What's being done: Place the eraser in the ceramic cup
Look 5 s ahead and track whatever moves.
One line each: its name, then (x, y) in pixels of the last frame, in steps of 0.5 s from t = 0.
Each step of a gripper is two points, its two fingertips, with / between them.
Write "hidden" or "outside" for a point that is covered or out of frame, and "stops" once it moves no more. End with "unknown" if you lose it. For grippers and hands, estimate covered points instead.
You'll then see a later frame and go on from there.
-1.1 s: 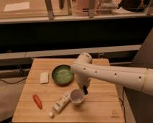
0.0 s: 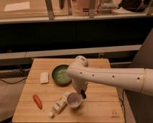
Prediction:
black eraser: (83, 94) (83, 93) (83, 91) (82, 91) (80, 91) (77, 93) (75, 96) (72, 95) (70, 90) stops
robot's right gripper: (81, 94)/(80, 94) (81, 93)/(80, 93) (81, 91)/(80, 92) (81, 89)/(79, 90) (78, 89)/(77, 90) (76, 93)/(74, 93) (73, 95)/(72, 95) (71, 96)/(70, 96) stops

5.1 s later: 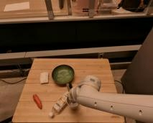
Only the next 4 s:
black eraser: (70, 89) (70, 91) (71, 92) (71, 92) (71, 92) (71, 93) (71, 96) (73, 99) (73, 99)
robot's right gripper: (71, 96)/(70, 97) (72, 97)/(71, 98) (72, 98)/(71, 99) (73, 98)/(72, 99) (75, 96)/(68, 101) (79, 93)/(64, 104) stops

